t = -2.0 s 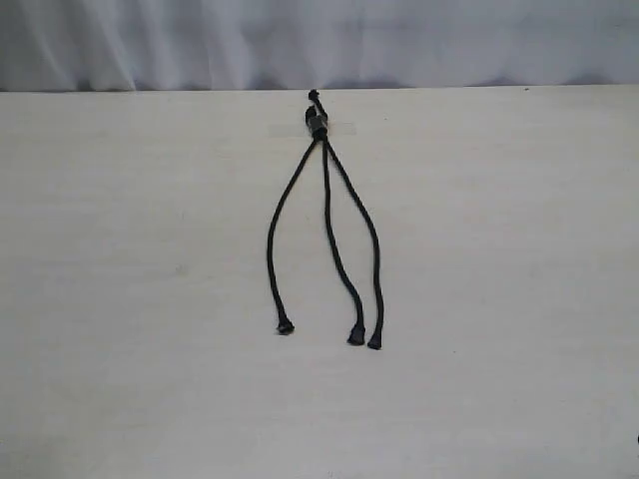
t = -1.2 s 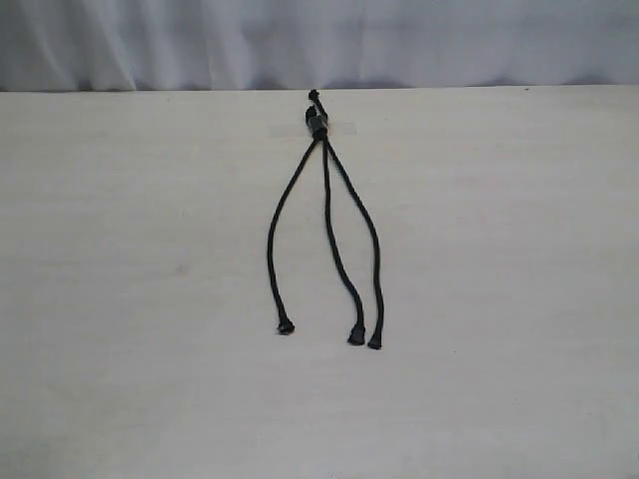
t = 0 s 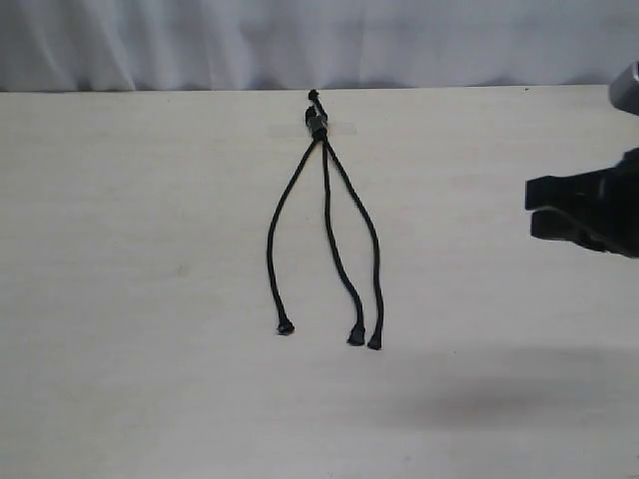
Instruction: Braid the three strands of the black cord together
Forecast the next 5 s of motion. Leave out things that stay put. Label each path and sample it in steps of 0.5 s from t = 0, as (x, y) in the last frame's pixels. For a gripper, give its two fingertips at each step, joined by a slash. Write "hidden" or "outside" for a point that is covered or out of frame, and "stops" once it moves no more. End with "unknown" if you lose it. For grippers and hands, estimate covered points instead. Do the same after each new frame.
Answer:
black three-strand cord: (327, 228) (327, 228) (327, 228) (322, 228) (315, 228) (309, 228) (310, 227) (315, 226) (338, 226) stops
robot's left gripper: outside (9, 268)/(9, 268) (142, 311)/(143, 311) (162, 306)/(162, 306) (162, 301)/(162, 301) (162, 300)/(162, 300) (161, 298)/(161, 298) (187, 293)/(187, 293) (279, 279)/(280, 279) (290, 274)/(290, 274) (377, 290)/(377, 290)
robot's right gripper: (535, 225)/(539, 226) (368, 227)/(372, 227) (329, 263)/(358, 254) (347, 284)/(353, 282) (274, 253)/(278, 254) (226, 274)/(253, 278) (254, 292)/(285, 287) (307, 297)/(311, 296) (406, 280)/(410, 278) (387, 294)/(408, 291) (432, 252)/(453, 256)

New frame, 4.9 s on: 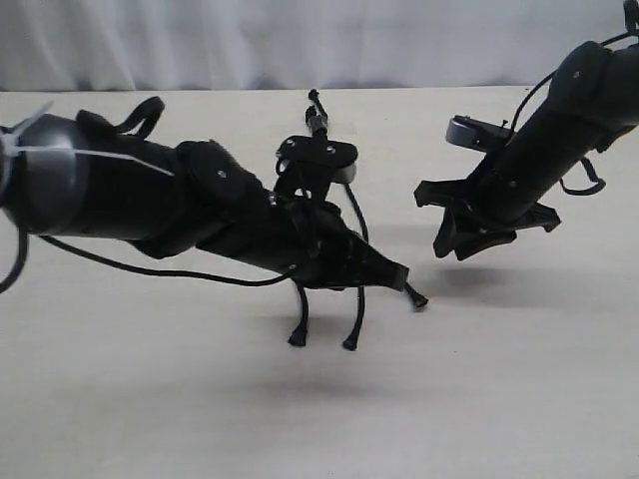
black three-strand cord: (338, 228) (338, 228) (337, 225) (335, 222) (323, 223) (331, 226) (343, 227) (342, 227) (343, 225) (347, 217) (351, 210)
robot's left gripper: (369, 272)/(369, 272) (349, 297)/(372, 313) (349, 312)/(377, 330) (355, 293)/(356, 294) (287, 270)/(289, 271) (328, 313)/(329, 313) (325, 312)/(349, 321) (250, 231)/(291, 245) (205, 259)/(246, 272) (225, 253)/(252, 261) (280, 252)/(286, 255)
robot's right gripper: (433, 252)/(454, 256) (432, 248)/(453, 252) (432, 248)/(453, 252) (429, 245)/(450, 249) (425, 243)/(446, 248) (419, 240)/(439, 245) (413, 237)/(433, 242) (375, 268)/(397, 270) (335, 305)/(358, 299) (362, 291)/(366, 289) (395, 246)/(398, 243)

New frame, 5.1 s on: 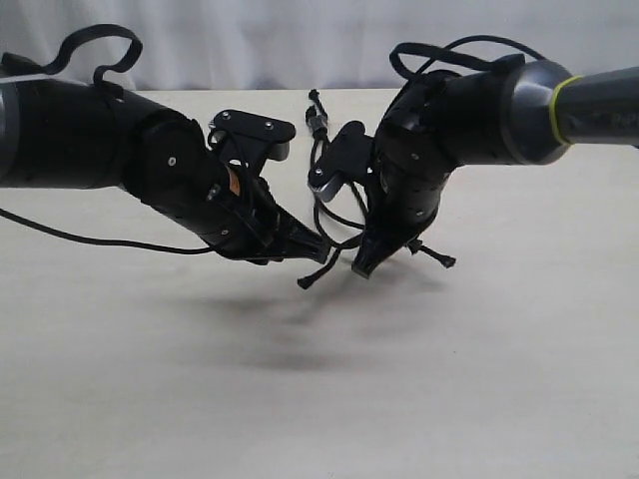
black three-strand cord: (349, 210) (341, 215) (340, 218) (340, 225) stops
robot's left gripper: (280, 252)/(286, 255) (279, 254)/(285, 256) (273, 266)/(280, 269) (283, 308)/(289, 309) (284, 310)/(290, 311) (183, 209)/(183, 209) outside outside outside stops
robot's right gripper: (392, 239)/(394, 236) (381, 237)/(382, 233) (382, 268)/(385, 265) (363, 340)/(367, 338) (350, 343)/(374, 331) (442, 268)/(457, 264) (613, 301)/(619, 300) outside outside outside outside

